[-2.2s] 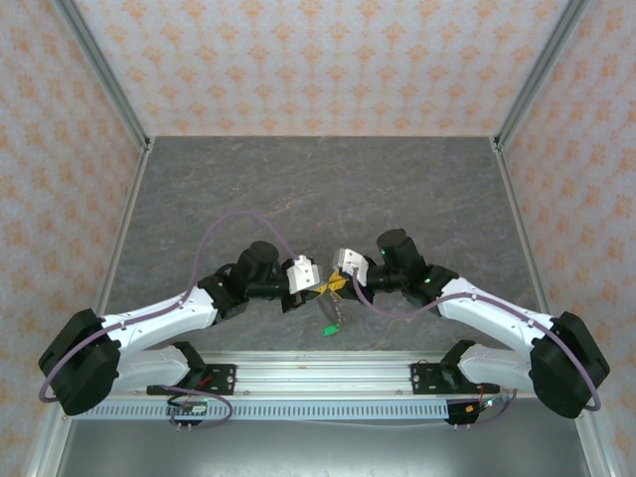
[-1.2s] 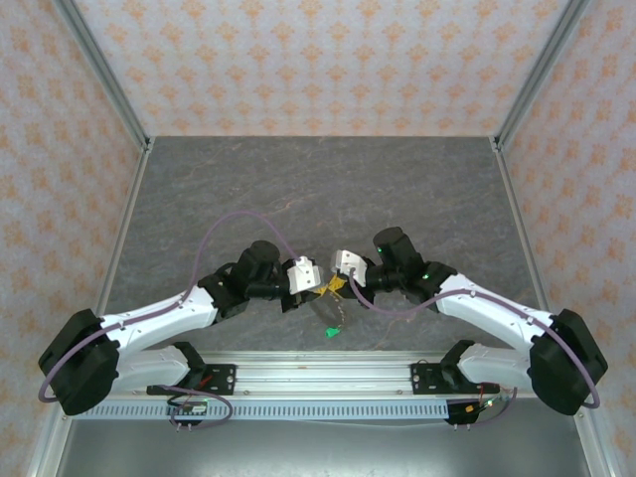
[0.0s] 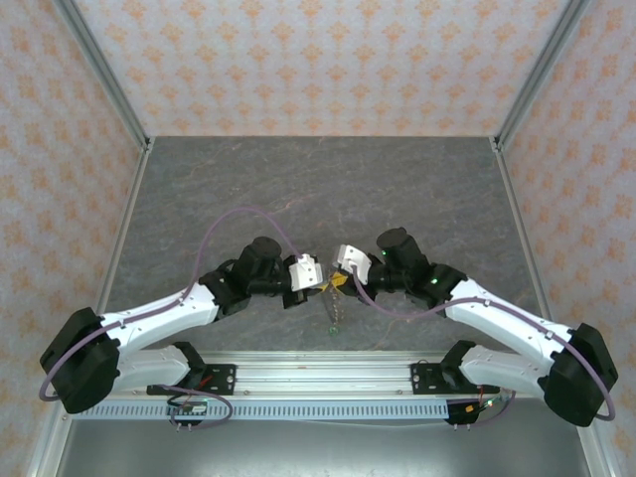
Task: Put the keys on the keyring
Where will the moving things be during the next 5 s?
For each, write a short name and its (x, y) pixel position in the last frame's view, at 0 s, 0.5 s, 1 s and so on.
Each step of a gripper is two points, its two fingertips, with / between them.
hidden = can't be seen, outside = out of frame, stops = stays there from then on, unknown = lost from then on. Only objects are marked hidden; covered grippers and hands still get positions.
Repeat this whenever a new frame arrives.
large metal keyring plate: (330, 302) (326, 300) (327, 299) (332, 298) (332, 300) (328, 301) (337, 311) (349, 321) stops
robot's left gripper: (327, 282)/(327, 282) (328, 282)/(328, 282) (329, 282)/(329, 282) (331, 282)/(331, 282) (331, 283)/(331, 283) (330, 284)/(330, 284) (328, 280)/(328, 284) (328, 281)/(328, 281) (324, 277)/(326, 280) (341, 300)/(342, 302) (345, 311)/(345, 311)
robot's right gripper: (334, 281)/(335, 278) (335, 281)/(335, 279) (336, 282)/(337, 277) (340, 282)/(341, 277) (335, 283)/(336, 278) (334, 282)/(334, 281) (335, 280)/(335, 280) (337, 275)/(337, 274) (371, 285)/(380, 286) (370, 315)/(380, 321) (368, 315)/(376, 321)

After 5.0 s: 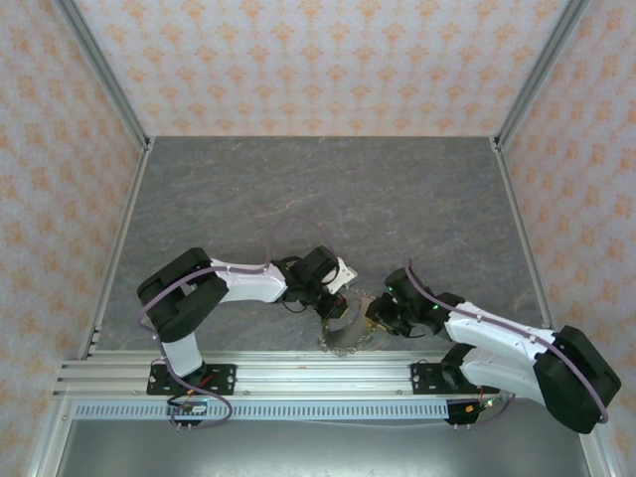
large metal keyring plate: (349, 321) (342, 317) (334, 312) (328, 305) (325, 294) (320, 283) (310, 261) (319, 249) (334, 271) (313, 257) (310, 260)
key with green tag: hidden hidden hidden hidden (302, 319) (298, 310) (282, 283) (287, 276) (310, 289) (292, 291) (288, 291)
key with yellow tag: hidden hidden hidden (346, 314) (337, 313) (333, 304) (322, 282) (326, 264) (337, 292) (318, 289) (320, 287)
key with red tag: hidden hidden hidden hidden hidden hidden (329, 276) (336, 259) (350, 288) (345, 270) (343, 267)
key with blue tag: hidden hidden hidden hidden hidden hidden hidden hidden (348, 290) (342, 279) (342, 276)
key with lilac tag: hidden hidden hidden hidden hidden hidden hidden hidden (345, 291) (335, 284) (336, 282)
robot's left gripper: (345, 311)/(345, 311) (345, 307)/(345, 307) (344, 298)/(344, 298) (339, 290)/(339, 290) (309, 269)/(318, 272) (309, 286)/(315, 287) (304, 256)/(304, 256) (312, 245)/(312, 245) (326, 263)/(326, 263) (307, 251)/(308, 252) (271, 236)/(282, 237)
robot's right gripper: (368, 315)/(376, 321) (364, 303)/(368, 306) (354, 297)/(362, 303) (353, 295)/(353, 295) (354, 287)/(354, 287) (352, 284)/(352, 284) (359, 272)/(367, 275) (370, 263)/(380, 267) (379, 260)/(389, 264) (382, 261)/(393, 266) (394, 241)/(414, 246)

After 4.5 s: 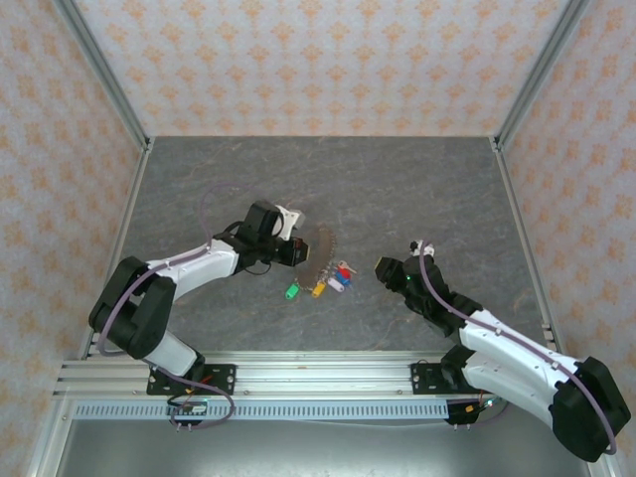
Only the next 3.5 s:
robot's left gripper: (308, 252)/(308, 252) (271, 237)/(282, 237) (212, 229)/(245, 226) (183, 240)/(220, 237) (195, 231)/(231, 232) (205, 226)/(238, 230) (197, 222)/(231, 222) (196, 222)/(230, 221)
robot's right gripper: (382, 261)/(393, 266) (393, 242)/(413, 247) (434, 230)/(463, 236) (422, 229)/(449, 230) (428, 215)/(462, 222) stops

